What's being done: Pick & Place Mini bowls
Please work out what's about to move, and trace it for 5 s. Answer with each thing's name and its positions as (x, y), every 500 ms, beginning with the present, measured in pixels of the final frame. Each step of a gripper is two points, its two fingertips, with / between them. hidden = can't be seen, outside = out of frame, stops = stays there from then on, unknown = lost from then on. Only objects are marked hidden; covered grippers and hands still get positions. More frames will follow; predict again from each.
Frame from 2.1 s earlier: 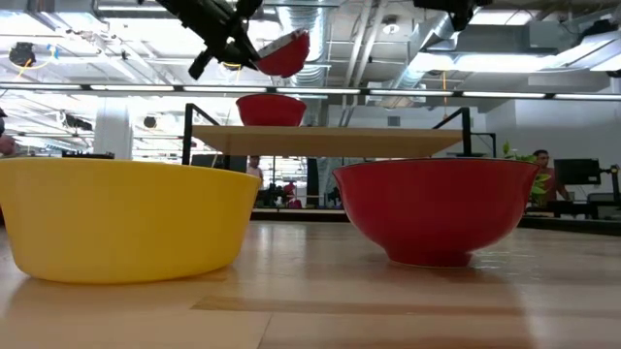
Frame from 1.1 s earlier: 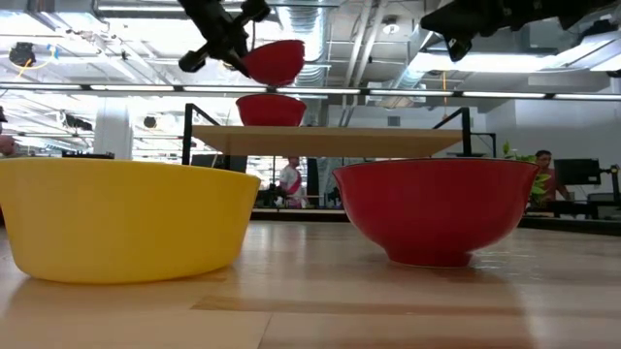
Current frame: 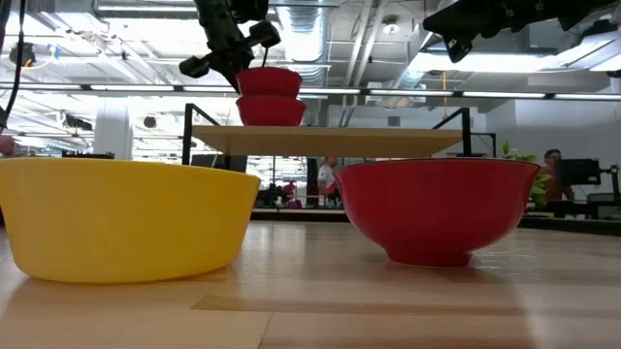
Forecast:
red mini bowl with patterned interior: (269, 86) (272, 91) (272, 95) (272, 97) (272, 99) (274, 103) stops
robot's left gripper: (244, 97)/(245, 97) (246, 100)/(247, 100) (246, 103)/(247, 102) (244, 105)/(245, 105) (246, 105)/(247, 105) (248, 108)/(249, 108) (245, 109)/(249, 108) (241, 107)/(252, 103) (250, 92)/(259, 87) (244, 104)/(252, 101) (245, 98)/(253, 95)

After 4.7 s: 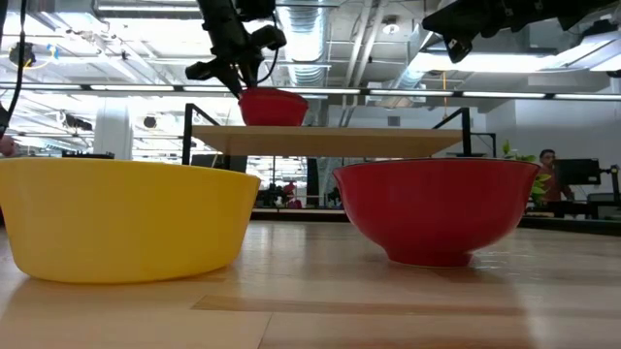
robot's left gripper: (245, 104)/(254, 101) (250, 95)/(257, 92) (256, 98)/(260, 96) (235, 37)/(237, 34) (183, 56)/(185, 53) (156, 62)/(157, 62) (145, 60)/(145, 59) (146, 63)/(144, 59) (146, 64)/(139, 53) stops
robot's right gripper: (423, 24)/(423, 24) (424, 26)/(424, 26) (424, 33)/(424, 33) (436, 35)/(436, 35) outside (431, 20)/(431, 21) (461, 55)/(461, 67) (512, 101)/(518, 117) (500, 150)/(537, 173) (468, 165)/(501, 183) (463, 186)/(497, 205)

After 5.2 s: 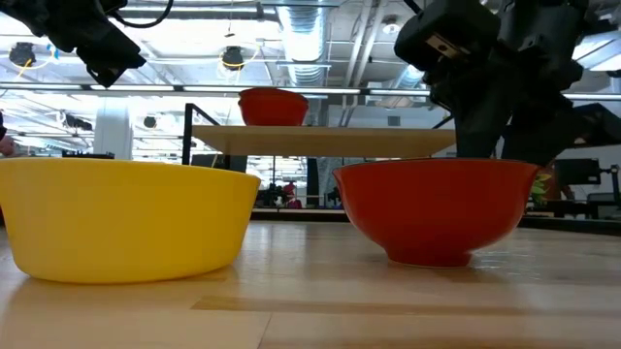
red mini bowl with patterned interior: (436, 208) (427, 207) (424, 197) (337, 96) (291, 22) (297, 6) hidden (304, 0) (296, 0) (287, 0) (275, 0)
robot's left gripper: (145, 65)/(138, 54) (146, 64)/(139, 54) (146, 64)/(139, 53) (140, 51)/(134, 36) (175, 26)/outside outside outside outside outside outside outside
robot's right gripper: (468, 192)/(497, 208) (461, 225)/(471, 229) (460, 216)/(461, 217) (370, 118)/(371, 118) (320, 31)/(320, 31) outside outside outside outside outside outside

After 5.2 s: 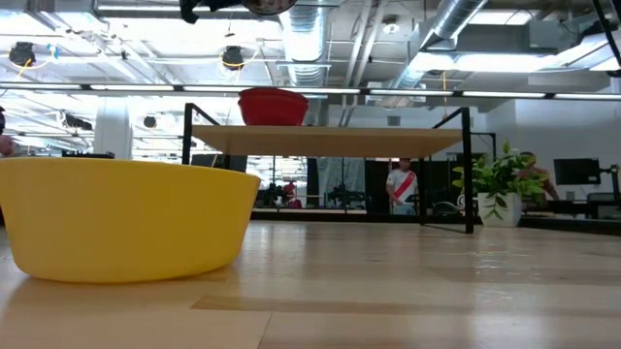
red mini bowl with patterned interior: (269, 0) (262, 0) (263, 0) (264, 0) (260, 0) (249, 0) (258, 7) (266, 21) (273, 39) (270, 54) (266, 64)
robot's left gripper: outside outside outside outside outside outside (247, 25)/(248, 23) (265, 45)/(265, 43) (255, 56)/(256, 54) (251, 82)/(252, 81) (248, 78)/(249, 77)
robot's right gripper: outside outside outside outside outside outside (379, 6)/outside (426, 16)/(432, 9) (469, 18)/(471, 17) (473, 1)/(472, 2) (465, 5)/(465, 5)

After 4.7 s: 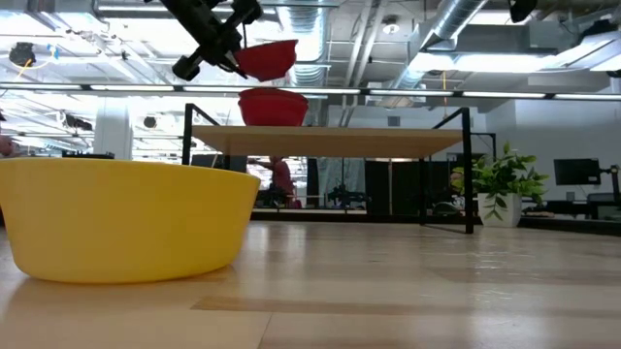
red mini bowl with patterned interior: (266, 60) (267, 66) (266, 70) (267, 76) (267, 81) (265, 83) (265, 85) (268, 87) (269, 90) stops
robot's left gripper: (249, 78)/(250, 76) (252, 82)/(254, 81) (241, 81)/(243, 80) (245, 93)/(247, 92) (246, 94)/(247, 93) (238, 96)/(240, 96) (239, 97)/(241, 96) (242, 97)/(244, 96) (248, 109)/(252, 107) (247, 104)/(255, 100) (241, 98)/(254, 91)
robot's right gripper: outside (458, 16)/(458, 16) (455, 22)/(455, 23) (456, 27)/(455, 27) (456, 28)/(456, 28) (456, 28)/(456, 28) (455, 27)/(455, 27) (455, 24)/(455, 24) (455, 24)/(455, 24) (452, 30)/(452, 30) (451, 30)/(451, 30)

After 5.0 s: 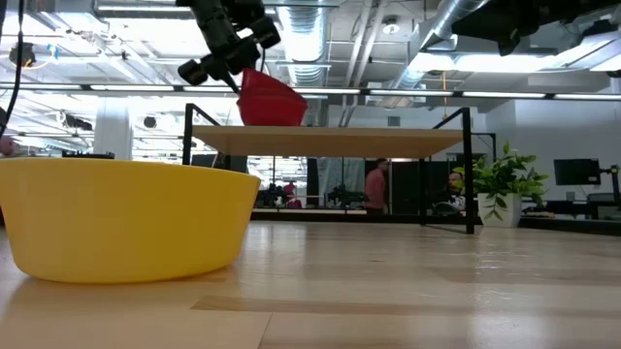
robot's left gripper: (241, 98)/(254, 91) (239, 90)/(250, 83) (251, 83)/(258, 77) (249, 91)/(256, 86) (251, 79)/(257, 74) (299, 77)/(305, 70) (302, 87)/(308, 80) (301, 91)/(308, 84) (299, 95)/(306, 88) (300, 83)/(306, 76) (244, 7)/outside

